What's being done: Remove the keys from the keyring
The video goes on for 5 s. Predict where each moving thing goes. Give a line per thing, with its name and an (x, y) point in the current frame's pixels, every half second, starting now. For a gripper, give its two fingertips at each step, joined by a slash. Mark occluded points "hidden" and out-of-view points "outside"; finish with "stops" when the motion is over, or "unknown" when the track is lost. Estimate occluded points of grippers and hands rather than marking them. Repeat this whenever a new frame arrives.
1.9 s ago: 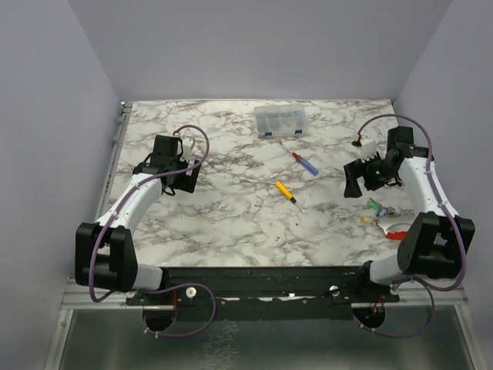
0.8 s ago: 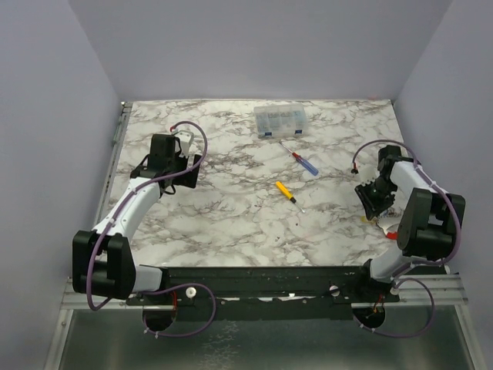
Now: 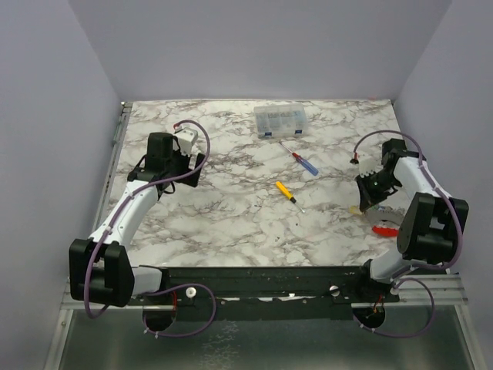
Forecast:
red-handled metal keyring with keys: (386, 220) (360, 210) (346, 207) (339, 209) (338, 210) (344, 205) (337, 179) (305, 164) (285, 168) (287, 171) (291, 172)
key with yellow tag: (357, 210) (344, 193) (334, 187) (326, 187) (322, 189) hidden hidden (253, 174) (260, 180) (263, 183) (269, 183)
robot's left gripper: (176, 165)/(200, 175) (221, 161)/(236, 183) (293, 189)/(286, 211) (337, 203)/(324, 213) (343, 209)/(333, 214) (340, 210)/(340, 210) (334, 179)/(334, 179) (290, 158)/(290, 158) (274, 163)/(274, 163) (279, 164)/(279, 164) (283, 164)/(283, 164)
robot's right gripper: (362, 209)/(362, 209) (349, 190)/(349, 190) (339, 183)/(340, 183) (332, 188)/(332, 188) (328, 190)/(328, 190) (325, 177)/(334, 177) (332, 123)/(351, 117) (332, 117)/(349, 102) (310, 155)/(317, 131) (294, 171)/(295, 155) (290, 171)/(290, 164)

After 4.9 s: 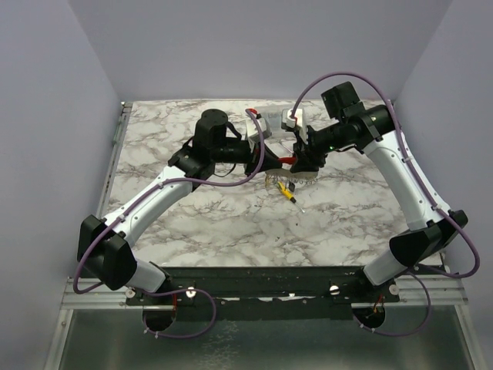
red-handled metal keyring with keys: (290, 172) (293, 172) (292, 174) (292, 175) (293, 175) (293, 176) (293, 178) (292, 181) (288, 181) (276, 184) (271, 189)
key with yellow tag: (268, 183) (271, 182) (267, 180) (266, 180) (267, 181) (269, 182) (264, 178) (257, 171) (252, 163) (256, 163) (262, 165)
robot's left gripper: (283, 164)/(283, 164) (279, 154)/(282, 165) (251, 159)/(257, 178) (265, 165)/(268, 184) (268, 173)/(269, 177) (267, 170)/(269, 180) (268, 174)/(270, 181) (258, 175)/(259, 175) (255, 163)/(255, 163) (260, 159)/(260, 160) (262, 163)/(262, 163)
robot's right gripper: (290, 171)/(291, 163) (287, 170)/(287, 168) (287, 170)/(287, 168) (286, 172)/(287, 170) (287, 173)/(287, 171) (287, 173)/(287, 172) (285, 173)/(286, 172) (287, 180)/(287, 179) (284, 175)/(285, 173) (282, 185)/(284, 179) (281, 189)/(284, 175)

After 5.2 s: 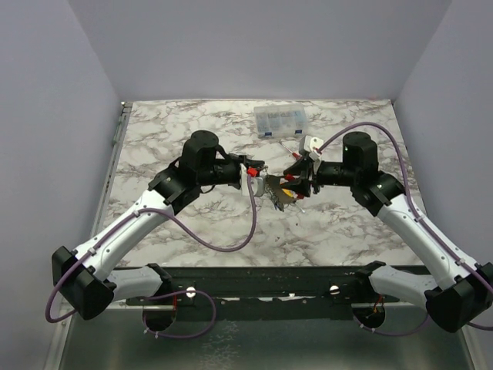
red-handled metal keyring with keys: (280, 191) (279, 197) (268, 204) (276, 202) (265, 204) stops
key with yellow tag: (263, 166) (263, 176) (263, 180) (264, 180) (266, 180) (268, 179) (268, 178) (267, 177) (262, 179) stops
robot's left gripper: (265, 166)/(265, 166) (267, 177)/(267, 177) (265, 183)/(265, 183) (267, 180)/(267, 180) (270, 174)/(270, 174) (272, 172)/(272, 172) (272, 169)/(272, 169) (272, 169)/(272, 169) (262, 172)/(262, 172) stops
robot's right gripper: (281, 185)/(283, 172) (280, 182)/(282, 169) (277, 180)/(278, 170) (272, 185)/(271, 176) (267, 191)/(265, 179) (267, 191)/(265, 181) (267, 189)/(266, 183) (268, 185)/(268, 185) stops

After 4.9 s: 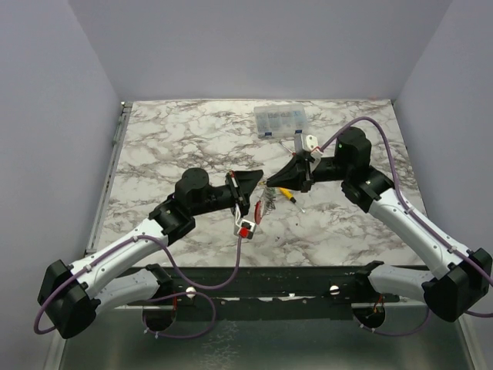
red-handled metal keyring with keys: (265, 204) (266, 203) (259, 200) (257, 196) (267, 191) (257, 176) (266, 173) (270, 176) (269, 178) (266, 171) (274, 178)
key with yellow tag: (261, 182) (260, 178) (260, 173) (257, 169) (253, 166) hidden hidden hidden hidden hidden hidden
robot's left gripper: (263, 174)/(263, 174) (260, 170)/(260, 170) (260, 166)/(260, 166) (259, 166)/(259, 166) (256, 166)/(256, 166) (260, 161)/(260, 161) (264, 158)/(264, 158) (266, 158)/(266, 159) (267, 158)/(267, 158) (265, 157)/(266, 157) (258, 153)/(258, 154)
robot's right gripper: (267, 182)/(266, 182) (269, 185)/(269, 184) (265, 180)/(265, 179) (273, 181)/(271, 163) (280, 168)/(282, 154) (281, 160)/(283, 152) (279, 165)/(281, 157) (271, 164)/(273, 156) (267, 163)/(270, 155) (269, 158)/(269, 158) (275, 165)/(275, 165)

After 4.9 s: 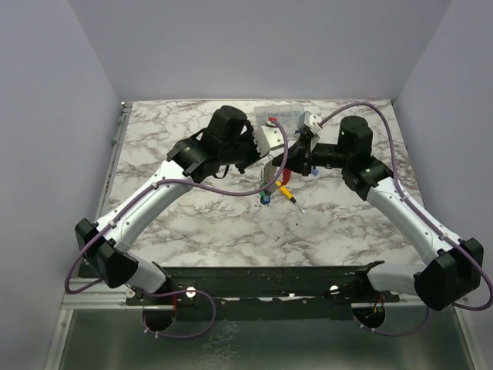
red-handled metal keyring with keys: (274, 177) (275, 181) (266, 169) (263, 166) (269, 175) (271, 178) (270, 176) (270, 175) (273, 176) (274, 176) (275, 179)
robot's left gripper: (260, 155)/(260, 155) (258, 154)/(258, 154) (263, 156)/(263, 156) (266, 156)/(266, 157) (267, 156)/(267, 157) (266, 156)/(266, 156) (266, 156)/(266, 156) (266, 157)/(266, 157) (264, 157)/(264, 157) (231, 139)/(231, 139) (196, 157)/(196, 157)

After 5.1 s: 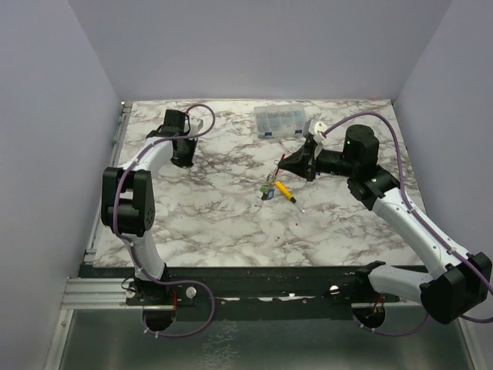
red-handled metal keyring with keys: (272, 178) (275, 183) (275, 186) (269, 186) (265, 187) (262, 192) (267, 197) (263, 190) (259, 162) (264, 154) (269, 156)
robot's left gripper: (190, 165)/(190, 165) (185, 177)/(186, 177) (183, 178)/(196, 177) (209, 148)/(223, 146) (249, 153)/(262, 155) (265, 167)/(278, 170) (267, 176)/(272, 177) (267, 171)/(267, 171) (249, 142)/(249, 142) (261, 133)/(261, 133) (261, 145)/(261, 145)
robot's right gripper: (278, 164)/(279, 163) (277, 165)/(277, 165) (275, 167)/(275, 167) (271, 170)/(271, 170) (269, 173)/(269, 173) (266, 177)/(266, 177) (265, 178)/(265, 178) (264, 186)/(267, 169) (272, 175)/(283, 151) (281, 167)/(296, 147) (284, 168)/(299, 147)

